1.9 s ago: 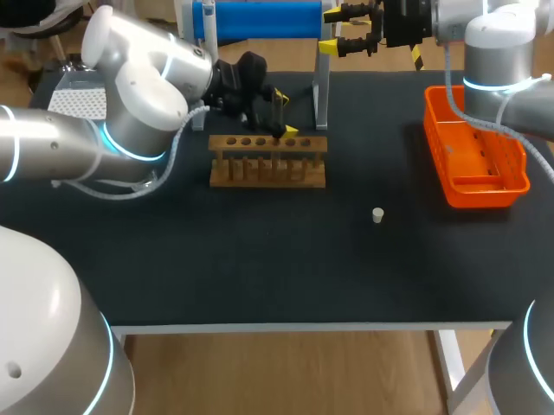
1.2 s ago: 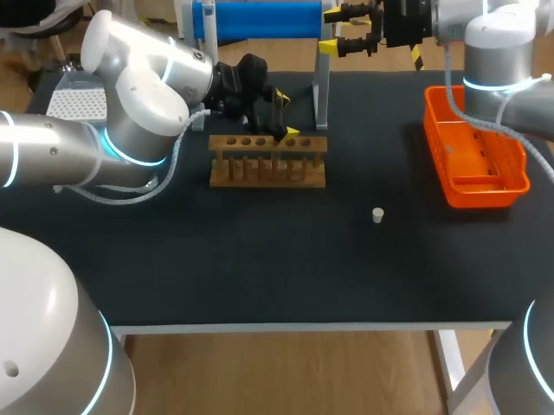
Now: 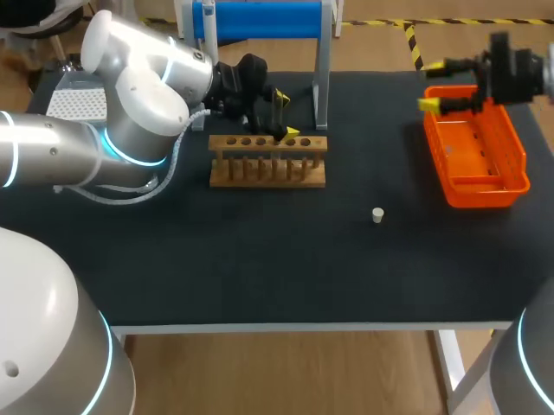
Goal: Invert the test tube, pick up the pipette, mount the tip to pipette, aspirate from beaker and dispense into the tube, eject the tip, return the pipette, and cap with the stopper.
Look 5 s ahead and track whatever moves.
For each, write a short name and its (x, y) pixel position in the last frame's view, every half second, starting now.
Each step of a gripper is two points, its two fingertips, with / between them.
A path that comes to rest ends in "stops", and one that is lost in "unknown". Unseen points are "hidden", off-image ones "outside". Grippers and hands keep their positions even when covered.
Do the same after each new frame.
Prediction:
robot's right gripper: (417, 104)/(422, 76) (436, 168)/(440, 139) (413, 205)/(418, 173) (395, 220)/(401, 188) (385, 226)/(392, 193) (373, 227)/(383, 196) (370, 222)/(378, 200) (370, 220)/(375, 204) (369, 219)/(374, 205) stops

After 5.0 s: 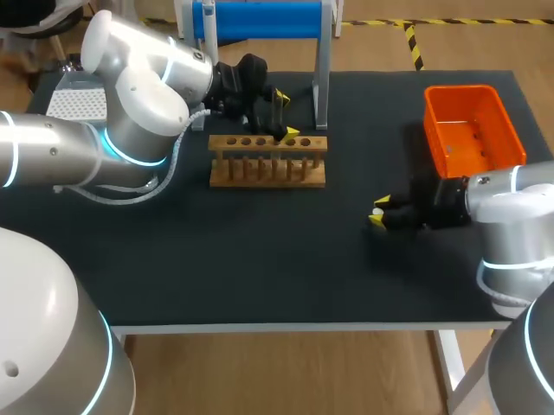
small white stopper: (377, 215) (376, 212) (376, 197) (377, 141) (376, 114) (370, 111) (351, 105) (317, 86) (308, 85) (304, 85) (294, 82)
robot's right gripper: (368, 219)/(373, 208) (370, 216)/(372, 210) (369, 201)/(371, 196) (370, 139)/(371, 132) (370, 117)/(371, 111) (370, 118)/(371, 111) (345, 110)/(345, 103) (310, 90)/(311, 84) (299, 90)/(299, 84) (300, 91)/(300, 85) (287, 86)/(288, 80)

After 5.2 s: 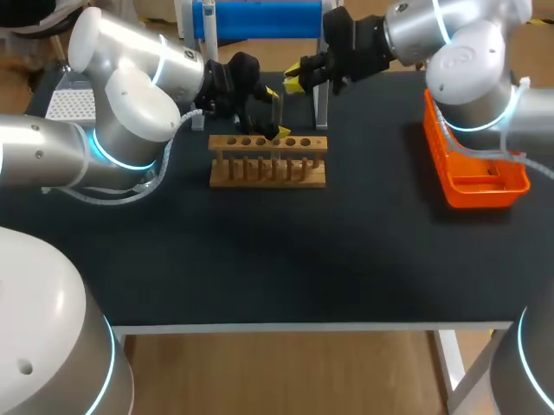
small white stopper: (289, 81) (285, 82) (282, 83) (279, 84) (279, 86) stops
robot's right gripper: (282, 86)/(283, 80) (276, 92)/(277, 86) (274, 93)/(275, 87) (272, 88)/(273, 82) (272, 92)/(272, 86) (271, 90)/(272, 84) (269, 90)/(270, 84) (268, 95)/(269, 89) (266, 89)/(267, 83) stops

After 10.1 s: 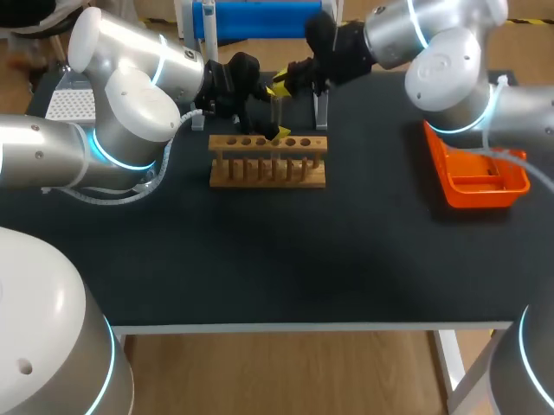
small white stopper: (277, 86) (279, 88) (279, 88) (279, 87) (277, 89) (276, 88) (276, 87) (275, 87) (277, 88) (280, 92) (280, 98)
robot's right gripper: (271, 91)/(272, 85) (271, 92)/(273, 86) (272, 96)/(273, 90) (272, 89)/(274, 83) (270, 94)/(272, 88) (270, 92)/(271, 87) (269, 90)/(270, 85) (268, 94)/(269, 88) (270, 90)/(271, 84) (272, 97)/(273, 91) (273, 104)/(275, 98)

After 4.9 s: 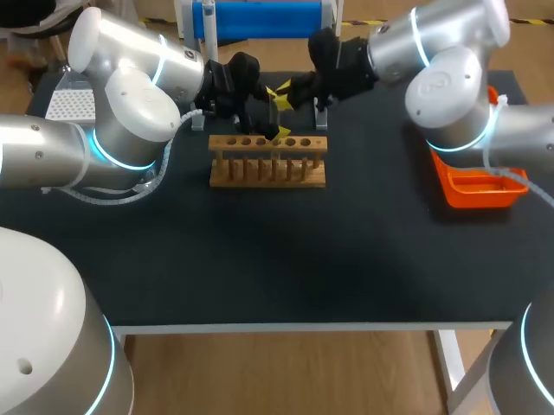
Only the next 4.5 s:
small white stopper: (280, 99) (280, 96) (277, 88) (275, 86) (274, 93) stops
robot's right gripper: (273, 103)/(275, 97) (273, 99)/(275, 94) (271, 89)/(273, 83) (267, 88)/(269, 82) (268, 97)/(269, 91) (270, 101)/(271, 95) (271, 111)/(275, 92) (284, 106)/(283, 76) (294, 90)/(287, 65) (280, 74)/(279, 70)

